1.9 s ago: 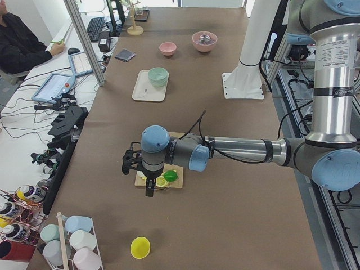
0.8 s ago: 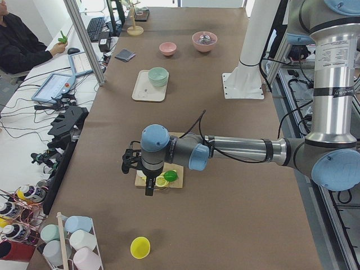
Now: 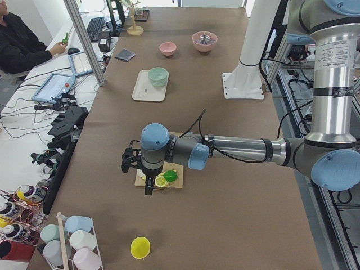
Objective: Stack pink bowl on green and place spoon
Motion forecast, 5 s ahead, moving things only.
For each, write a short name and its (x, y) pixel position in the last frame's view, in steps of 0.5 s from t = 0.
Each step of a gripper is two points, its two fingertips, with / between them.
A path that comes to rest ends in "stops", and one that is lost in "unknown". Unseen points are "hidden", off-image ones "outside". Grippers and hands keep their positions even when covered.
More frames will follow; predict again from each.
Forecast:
left gripper: (148, 195)/(148, 190) (148, 195)/(149, 190) (144, 188)/(145, 183) (133, 170)/(134, 166) (125, 157)/(127, 153) (123, 150)/(125, 146) (120, 144)/(122, 140) stops
right gripper: outside outside outside outside outside outside (164, 25)/(164, 23) (166, 33)/(166, 31) (167, 41)/(167, 38) (169, 46)/(169, 44) (168, 44)/(168, 43)

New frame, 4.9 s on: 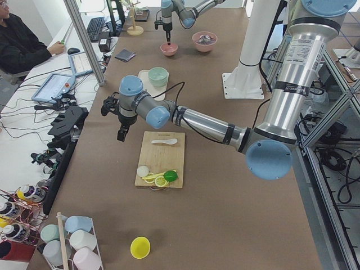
small pink bowl: (169, 49) (164, 43) (160, 37) (156, 32) (156, 32) (156, 32) (156, 31) (155, 31) (154, 32) (156, 52) (157, 58)
white spoon: (165, 141) (165, 141) (165, 141) (165, 141) (165, 141) (165, 141) (164, 135) (162, 124) (160, 112) (154, 91) (153, 93)
left gripper: (120, 141)/(121, 137) (132, 142)/(133, 138) (144, 143)/(144, 140) (153, 144)/(154, 141) (156, 144)/(156, 141) (158, 144)/(159, 141) (158, 138)/(159, 135) (157, 127)/(157, 125) (155, 115)/(156, 113) (149, 94)/(150, 92) (148, 95)/(149, 93)
right gripper: (169, 45)/(169, 44) (165, 39)/(165, 38) (161, 33)/(161, 32) (157, 29)/(157, 28) (157, 29)/(157, 28) (157, 29)/(157, 28) (157, 28)/(157, 27) (156, 28)/(156, 27) (155, 29)/(155, 27) (158, 48)/(158, 47) (159, 54)/(159, 53)

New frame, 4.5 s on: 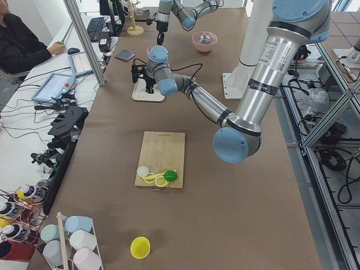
small pink bowl: (156, 52) (157, 58) (157, 63) (158, 68) (158, 70) stops
white spoon: (154, 91) (153, 93) (152, 95) (152, 97) (152, 97) (152, 93) (153, 82) (156, 77) (157, 73) (157, 74) hidden
left gripper: (149, 93)/(150, 91) (148, 95)/(149, 93) (147, 97)/(148, 95) (146, 99)/(147, 97) (146, 99)/(147, 97) (147, 95)/(147, 93) (148, 85)/(149, 82) (152, 79)/(152, 77) (154, 75)/(155, 72) (155, 73)/(155, 70) (151, 78)/(152, 75)
right gripper: (159, 49)/(159, 48) (159, 54)/(159, 53) (159, 59)/(159, 58) (159, 63)/(159, 62) (160, 65)/(160, 64) (158, 63)/(158, 61) (152, 53)/(152, 50) (150, 46)/(150, 44) (148, 42)/(148, 40) (148, 41)/(148, 39) (149, 37)/(149, 35)

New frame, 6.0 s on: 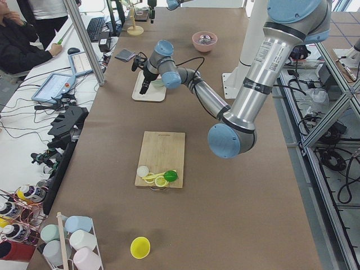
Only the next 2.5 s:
left gripper: (142, 94)/(143, 91) (138, 119)/(139, 116) (140, 148)/(141, 144) (142, 177)/(143, 173) (145, 189)/(146, 184) (149, 193)/(150, 188)
right gripper: (152, 24)/(152, 22) (156, 13)/(156, 11) outside outside outside outside

